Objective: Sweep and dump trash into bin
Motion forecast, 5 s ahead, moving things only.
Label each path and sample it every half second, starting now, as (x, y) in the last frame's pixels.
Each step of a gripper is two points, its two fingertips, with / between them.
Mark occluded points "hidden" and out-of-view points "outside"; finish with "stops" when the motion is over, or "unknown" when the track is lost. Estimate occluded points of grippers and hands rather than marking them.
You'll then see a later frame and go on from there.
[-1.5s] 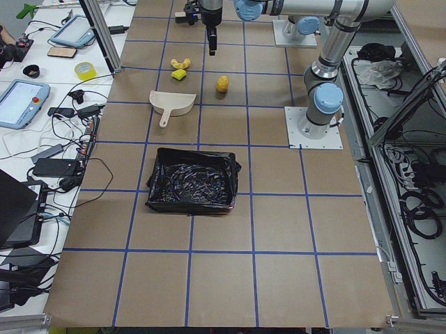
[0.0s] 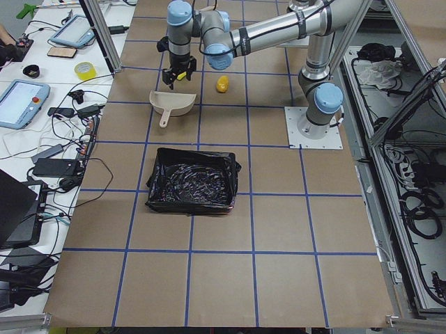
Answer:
beige dustpan: (171, 105) (171, 105) (171, 105) (171, 105) (171, 105) (172, 104) (172, 102) (172, 100) (172, 98) stops
hand brush with black bristles: (193, 15) (193, 15) (193, 15) (193, 15) (193, 15) (192, 15) (190, 15) (188, 16) (187, 20) (189, 35) (190, 48)
robot's left gripper: (172, 89)/(188, 81) (160, 100)/(180, 99) (155, 109)/(174, 110) (159, 112)/(177, 112) (164, 116)/(181, 115) (165, 117)/(182, 116) (167, 119)/(178, 118) (171, 117)/(173, 117) (171, 112)/(173, 112) stops
robot's right gripper: outside outside outside (208, 7)/(203, 1) (211, 14)/(207, 8) (211, 16)/(208, 12) (210, 15)/(209, 13) (208, 12)/(207, 10) (203, 20)/(203, 18) (205, 38)/(205, 35) (209, 51)/(209, 48)

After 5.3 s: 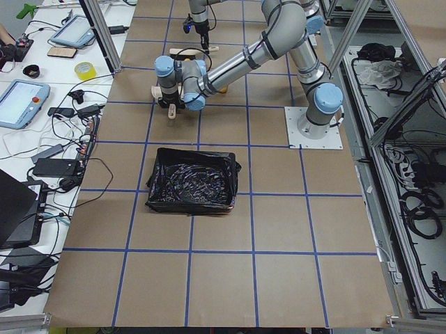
beige dustpan: (174, 96) (174, 96) (174, 96) (174, 96) (176, 98) (180, 104) (185, 111) (197, 109) (211, 106) (220, 104) (220, 104)
hand brush with black bristles: (190, 53) (190, 59) (190, 65) (190, 71) (192, 70) (196, 59) (200, 48) (207, 54) (214, 63) (218, 71) (217, 76)
curved yellow bread piece: (180, 63) (180, 72) (180, 80) (180, 84) (180, 85) hidden hidden hidden hidden hidden hidden
robot's left gripper: (174, 111)/(176, 111) (174, 111)/(176, 111) (174, 111)/(176, 111) (174, 110)/(175, 110) (173, 110)/(175, 110) (172, 119)/(174, 119) (184, 125)/(185, 125) (204, 121)/(206, 121) (216, 118)/(218, 118) stops
robot's right gripper: (208, 56)/(209, 54) (206, 68)/(207, 66) (204, 82)/(205, 80) (202, 92)/(204, 89) (200, 85)/(202, 82) (198, 56)/(200, 53) (216, 51)/(217, 48) (231, 56)/(232, 54) (238, 65)/(238, 62) (237, 75)/(238, 72) (236, 82)/(237, 80)

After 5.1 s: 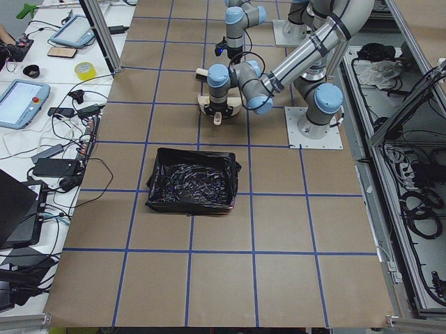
hand brush with black bristles: (217, 77) (213, 76) (209, 75) (207, 74) (204, 73) (199, 73) (195, 75) (195, 79) (198, 83) (202, 86) (207, 90)
orange-yellow potato-shaped item: hidden hidden hidden (207, 89) (205, 90) (204, 93) (203, 94) (203, 94) (204, 96) (205, 97) (204, 100)
robot's right gripper: (234, 85)/(236, 83) (229, 96)/(231, 94) (229, 88)/(231, 86) (228, 81)/(230, 78) (227, 80)/(228, 77) (222, 78)/(222, 74) (215, 79)/(214, 76) (215, 84)/(214, 80) (219, 88)/(219, 84) (224, 92)/(224, 88) (229, 94)/(229, 91)

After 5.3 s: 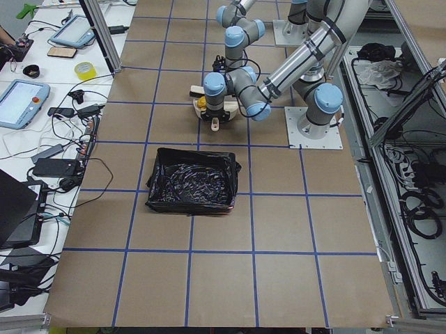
beige dustpan: (215, 110) (214, 107) (213, 105) (205, 108) (192, 116) (194, 138) (204, 165) (215, 192) (202, 169) (188, 146) (177, 125)
hand brush with black bristles: (211, 93) (209, 86) (206, 78) (201, 60) (195, 35) (195, 27) (194, 20) (194, 13) stops
yellow sponge: hidden hidden (210, 106) (203, 109) (190, 117) (194, 141) (206, 168) (219, 194) (215, 197) (210, 199) (207, 201)
curved yellow bread piece: (208, 108) (207, 106) (206, 104) (199, 106) (187, 114) (190, 140) (204, 164) (222, 188) (217, 190) (212, 193) (208, 194)
orange-yellow potato-shaped item: (203, 102) (202, 100) (201, 97) (194, 99) (182, 106) (179, 132) (184, 160) (191, 187) (183, 186) (175, 184) (169, 183)
robot's left gripper: (215, 123)/(217, 123) (214, 123)/(216, 123) (213, 119)/(214, 119) (209, 120)/(211, 120) (200, 128)/(202, 128) (206, 155)/(208, 154) (219, 194)/(221, 193) (222, 206)/(225, 205) (210, 195)/(212, 195) (197, 180)/(200, 179) (173, 130)/(175, 130)
robot's right gripper: (234, 98)/(234, 94) (236, 99)/(236, 96) (231, 86)/(231, 82) (218, 59)/(218, 56) (216, 39)/(216, 36) (213, 30)/(213, 27) (211, 24)/(211, 21) (212, 15)/(212, 13) (210, 15)/(210, 13) (209, 18)/(209, 16) (209, 19)/(209, 16)

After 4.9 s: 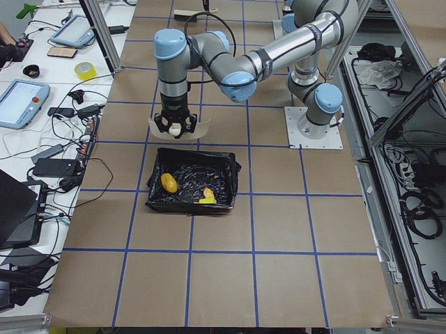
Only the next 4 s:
beige dustpan: (178, 129) (174, 116) (170, 103) (168, 94) (170, 99) (172, 104) stops
robot's left gripper: (179, 144)/(182, 144) (165, 109)/(167, 110) (161, 104)/(163, 104) (164, 110)/(165, 110) (167, 113)/(169, 113) (162, 110)/(173, 111) (160, 98)/(179, 95) (174, 82)/(188, 70) (190, 61)/(198, 47)
robot's right gripper: (209, 18)/(209, 16) (209, 19)/(209, 17) (208, 18)/(208, 14) (210, 5)/outside outside outside stops

